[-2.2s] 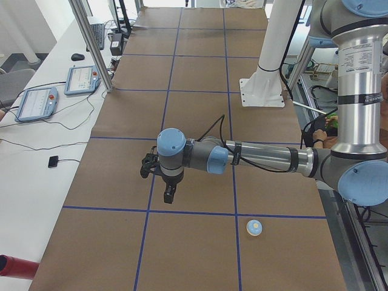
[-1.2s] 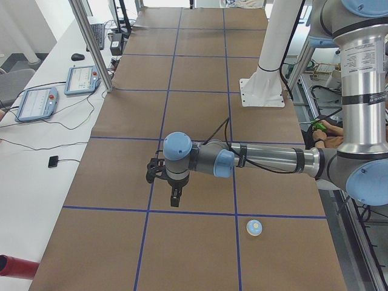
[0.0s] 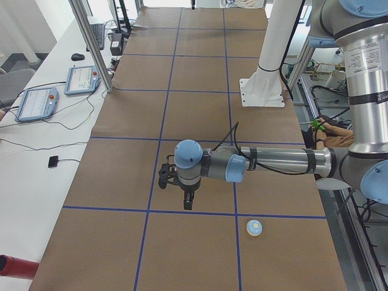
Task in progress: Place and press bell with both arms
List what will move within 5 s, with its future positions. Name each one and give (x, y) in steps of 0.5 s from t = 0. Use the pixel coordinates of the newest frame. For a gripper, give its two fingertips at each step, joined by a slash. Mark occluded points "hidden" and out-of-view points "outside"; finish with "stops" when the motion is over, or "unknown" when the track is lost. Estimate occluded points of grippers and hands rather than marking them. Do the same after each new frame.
small blue and white bell: (255, 228) (255, 228) (255, 228) (255, 228) (255, 228) (255, 228) (255, 228) (255, 228) (255, 226) (255, 222) (255, 217)
robot's left gripper: (188, 205)/(191, 184) (207, 211)/(209, 191) (226, 219)/(228, 199) (232, 226)/(237, 208) (237, 231)/(242, 213) (246, 233)/(249, 213) (253, 237)/(254, 217) (253, 237)/(254, 217) (253, 237)/(254, 217) (254, 237)/(255, 219) (255, 228)/(255, 214)
robot's right gripper: (193, 9)/(192, 4) (194, 10)/(193, 7) (194, 13)/(192, 10) stops

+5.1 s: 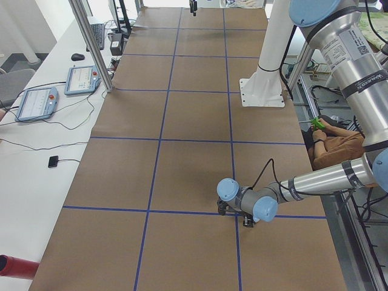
small blue and white bell: (255, 216) (235, 177) (220, 143) (208, 111) (200, 93) (197, 88) stops
robot's left gripper: (253, 223)/(253, 209) (239, 189)/(240, 176) (213, 144)/(214, 134) (203, 106)/(202, 98) (198, 93)/(197, 86) (197, 93)/(197, 86) (197, 94)/(197, 87) (197, 94)/(197, 88) (198, 94)/(198, 88) (199, 94)/(198, 87) (195, 92)/(194, 83)

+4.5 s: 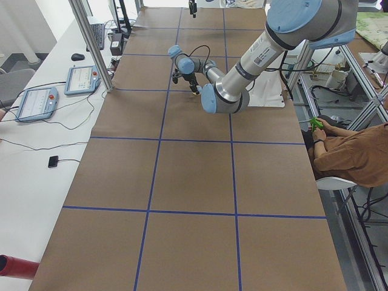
robot's left gripper: (199, 94)/(198, 88) (196, 93)/(195, 84) (187, 90)/(186, 80) (186, 105)/(186, 93) (185, 118)/(186, 104) (183, 118)/(185, 104) (184, 116)/(185, 103) (184, 116)/(186, 102) (184, 115)/(186, 101) (183, 116)/(185, 102) (180, 129)/(184, 114)
robot's right gripper: (194, 17)/(191, 14) (192, 18)/(189, 15) (184, 28)/(183, 24) (186, 53)/(187, 48) (193, 74)/(194, 71) (195, 82)/(195, 82) (195, 84)/(195, 84) (194, 86)/(194, 86) (195, 81)/(195, 81) (191, 55)/(191, 55) (185, 27)/(185, 27)

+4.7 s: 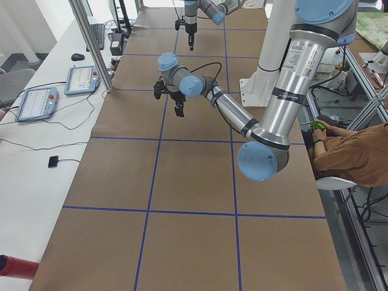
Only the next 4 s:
robot's left gripper: (182, 119)/(184, 105) (178, 142)/(183, 127) (173, 180)/(182, 163) (172, 203)/(181, 183) (172, 205)/(181, 184) (172, 205)/(181, 184) (173, 205)/(181, 184) (173, 203)/(181, 182) (174, 200)/(182, 180)
robot's right gripper: (188, 42)/(188, 42) (184, 18)/(184, 18) (186, 7)/(186, 7) (188, 5)/(187, 2) (189, 5)/(187, 0) stops

